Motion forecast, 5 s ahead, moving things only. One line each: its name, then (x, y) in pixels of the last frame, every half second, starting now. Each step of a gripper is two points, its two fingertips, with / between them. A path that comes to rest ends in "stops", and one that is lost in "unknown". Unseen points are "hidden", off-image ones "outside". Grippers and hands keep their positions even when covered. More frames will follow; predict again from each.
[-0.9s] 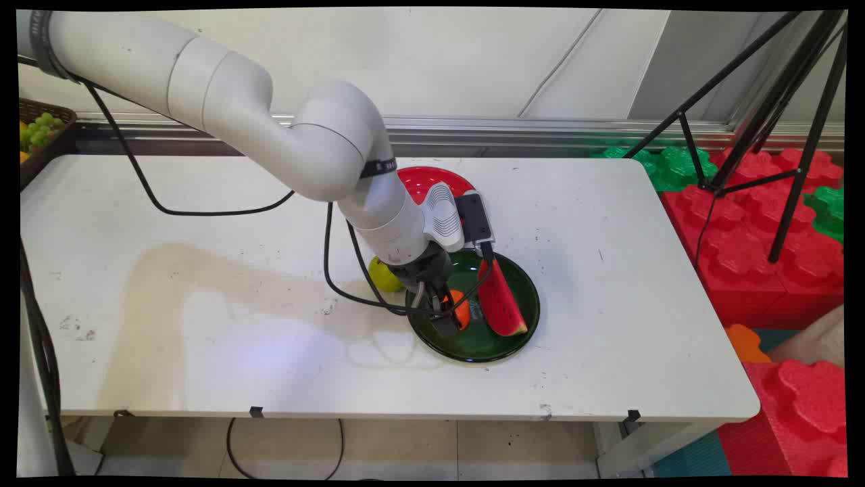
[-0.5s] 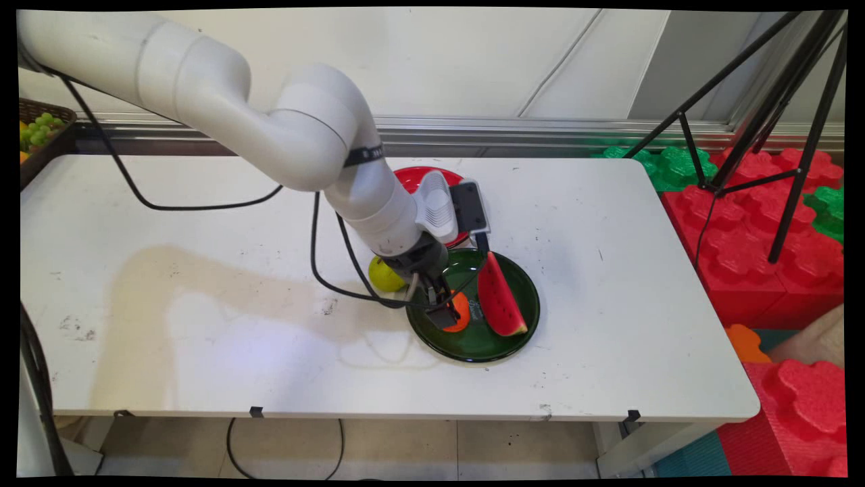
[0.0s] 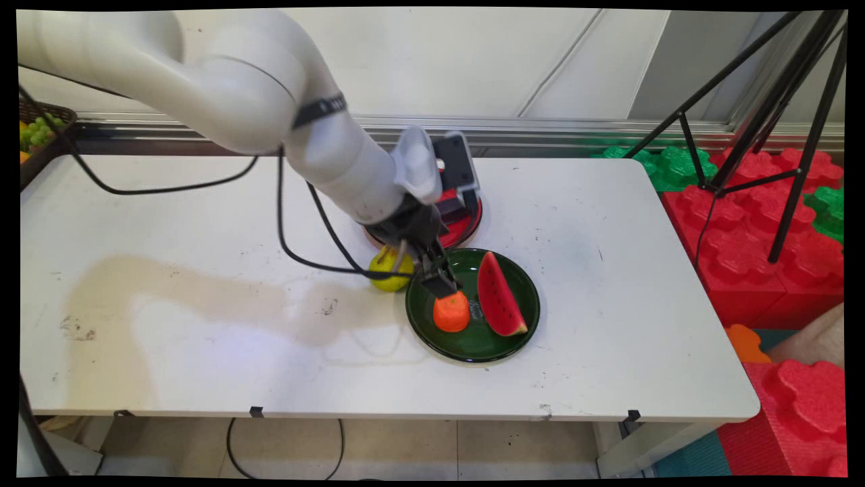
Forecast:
purple eggplant: (430, 216) (430, 216) (430, 216) (430, 216) (430, 216) (430, 216) (430, 216) (430, 216) (427, 212) (425, 183) (404, 154)
black robot gripper: (447, 295)/(443, 269) (436, 240)/(432, 217) (424, 198)/(419, 178) (422, 176)/(417, 157) (431, 189)/(422, 169) (434, 212)/(424, 189) (435, 226)/(424, 202) (431, 226)/(426, 211) (428, 221)/(422, 206) (423, 193)/(418, 178) (400, 164)/(395, 150)

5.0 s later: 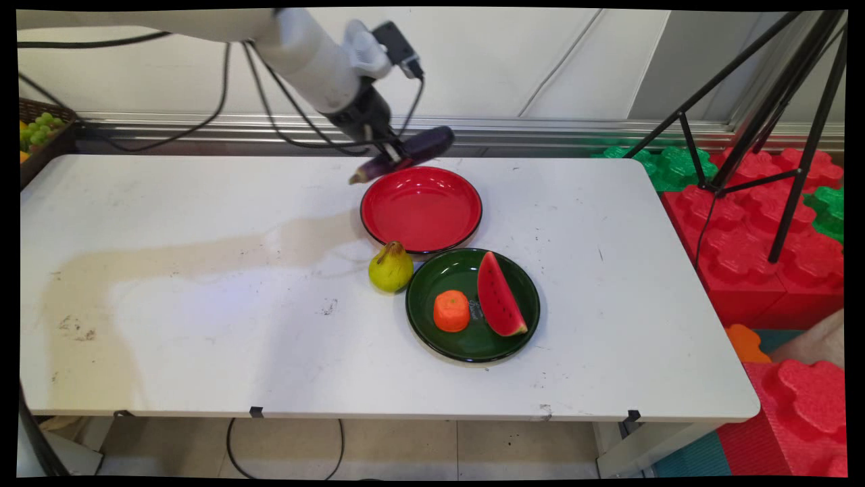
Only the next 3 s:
purple eggplant: (404, 154) (357, 155) (317, 177) (297, 209) (303, 234) (316, 244) (319, 250)
black robot gripper: (400, 164)/(395, 150) (351, 165)/(347, 151) (312, 187)/(309, 173) (292, 219)/(289, 205) (299, 245)/(297, 230) (314, 256)/(310, 241) (320, 268)/(313, 243)

